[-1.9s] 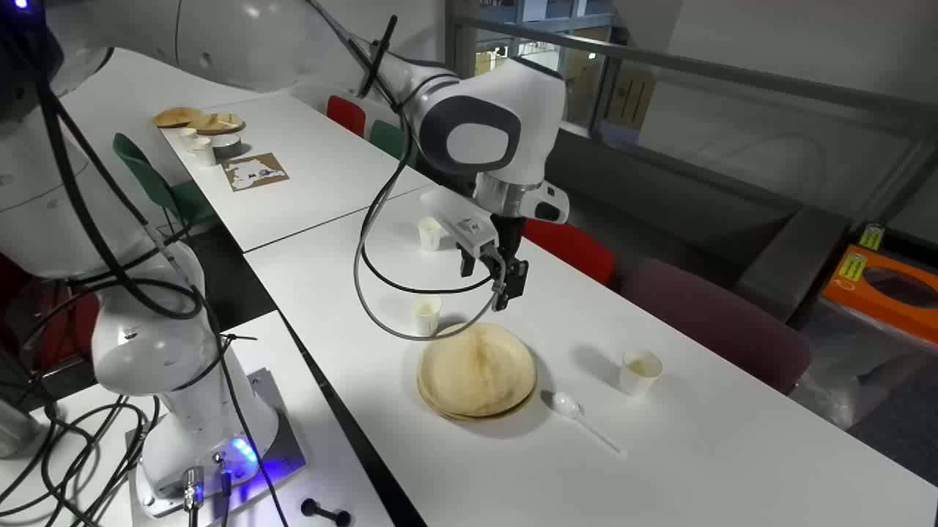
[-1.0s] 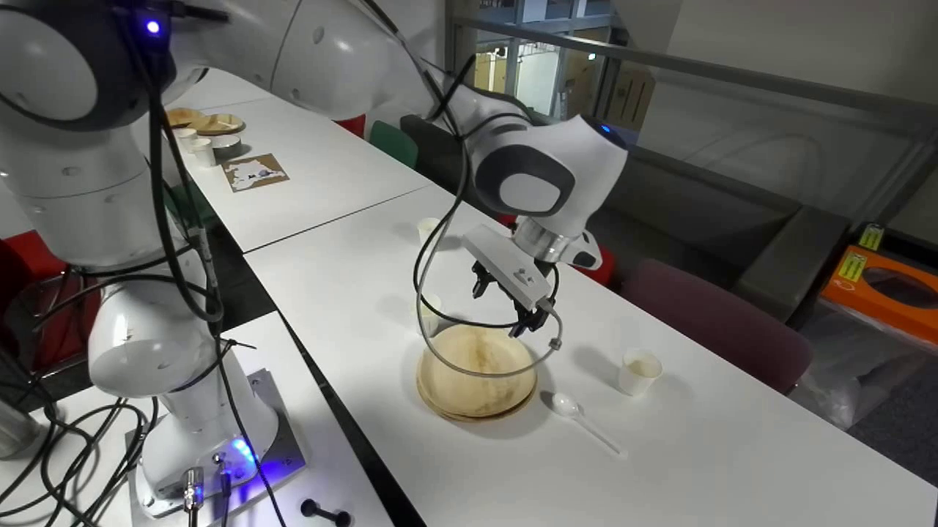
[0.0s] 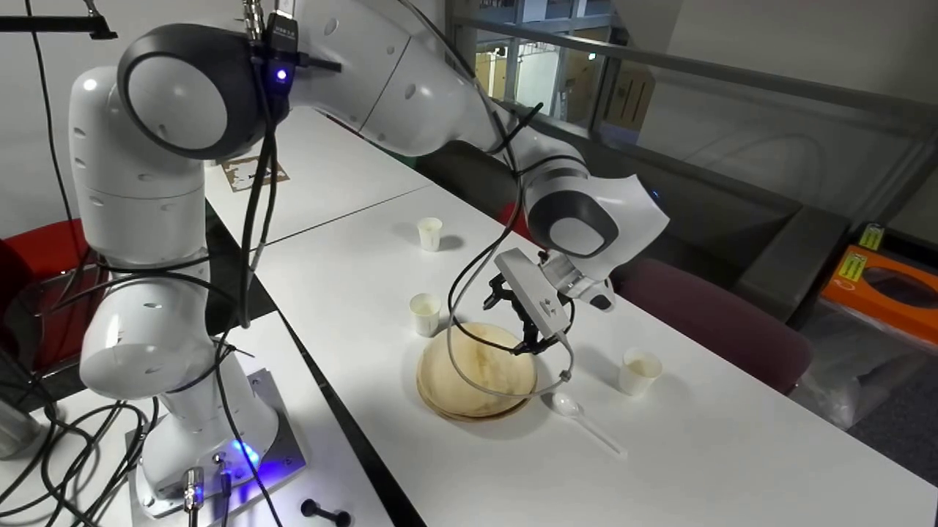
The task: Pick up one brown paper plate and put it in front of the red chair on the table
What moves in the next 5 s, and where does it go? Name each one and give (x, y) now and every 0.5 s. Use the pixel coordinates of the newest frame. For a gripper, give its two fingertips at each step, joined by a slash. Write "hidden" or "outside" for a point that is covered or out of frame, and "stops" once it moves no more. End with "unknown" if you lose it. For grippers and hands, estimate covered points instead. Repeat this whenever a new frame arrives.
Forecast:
gripper: (513, 354)/(487, 313) (513, 374)/(492, 334) (521, 392)/(502, 351) (527, 396)/(509, 355) (533, 403)/(515, 361) (532, 407)/(513, 366) (530, 408)/(511, 367) (530, 409)/(509, 369) (534, 405)/(510, 366) (527, 406)/(503, 367) (523, 404)/(500, 366)

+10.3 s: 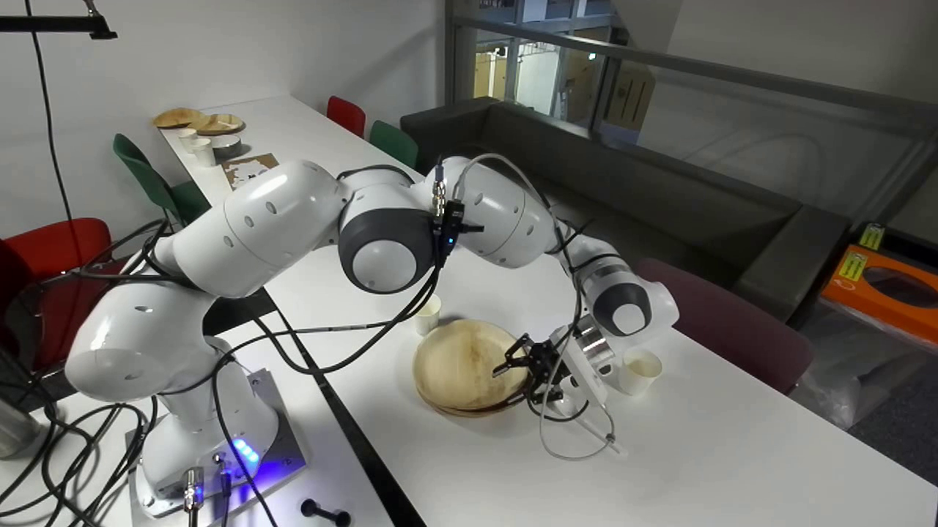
light brown paper plate: (471, 365) (466, 359) (467, 359) (467, 359) (468, 350) (470, 319) (471, 277) (479, 232) (490, 220) (495, 235) (495, 247)
gripper: (507, 402)/(493, 379) (500, 395)/(496, 388) (499, 395)/(495, 390) (497, 393)/(497, 392) (503, 381)/(503, 380) (508, 345)/(508, 344) (505, 303)/(505, 302) (503, 250)/(503, 249) (507, 230)/(507, 229) (512, 251)/(512, 251) (507, 267)/(507, 266)

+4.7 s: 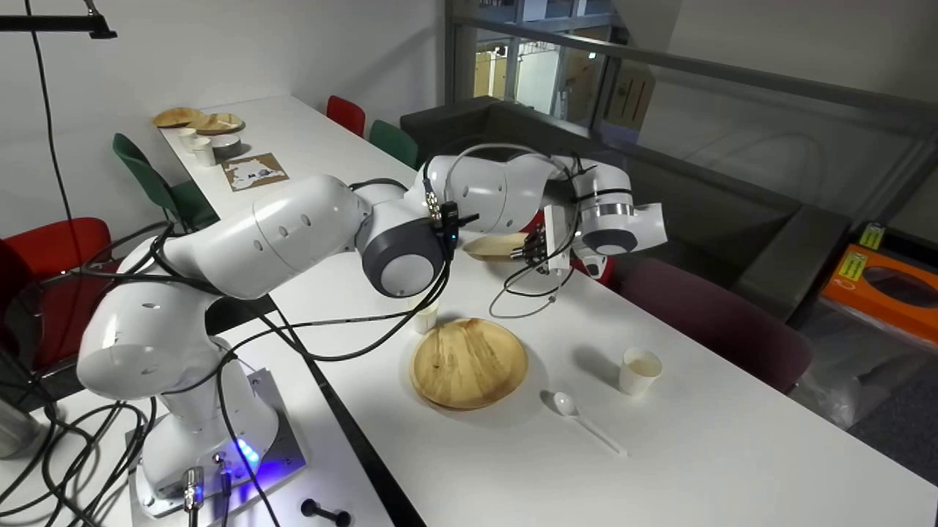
light brown paper plate: (495, 243) (495, 250) (495, 257) stops
gripper: (512, 259)/(512, 258) (505, 274)/(505, 273) (506, 282)/(506, 281) (505, 280)/(505, 279) (499, 273)/(499, 272) (495, 286)/(495, 285) (495, 288)/(495, 287) (496, 291)/(495, 277) (499, 297)/(498, 269) (533, 301)/(522, 273) (576, 301)/(551, 274)

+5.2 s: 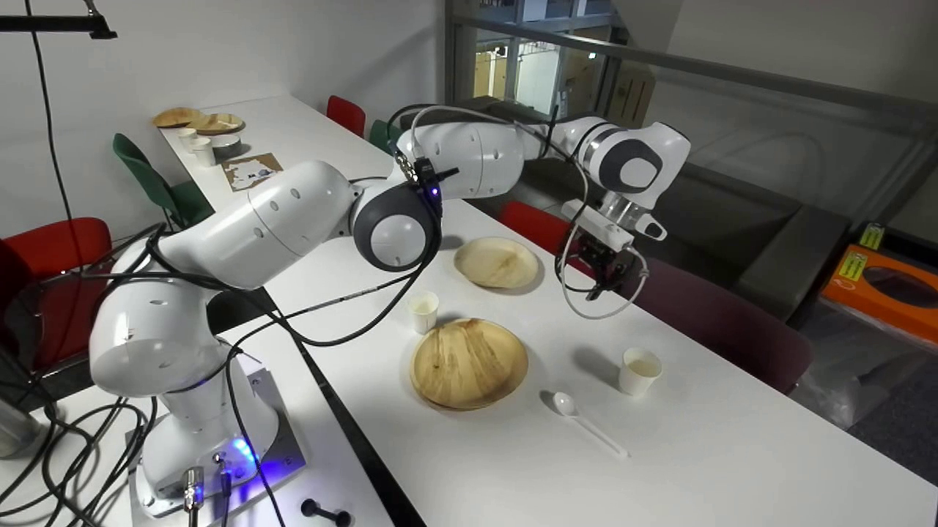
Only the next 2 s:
gripper: (588, 301)/(558, 276) (601, 305)/(563, 282) (599, 310)/(561, 286) (617, 305)/(575, 292) (621, 288)/(579, 281)

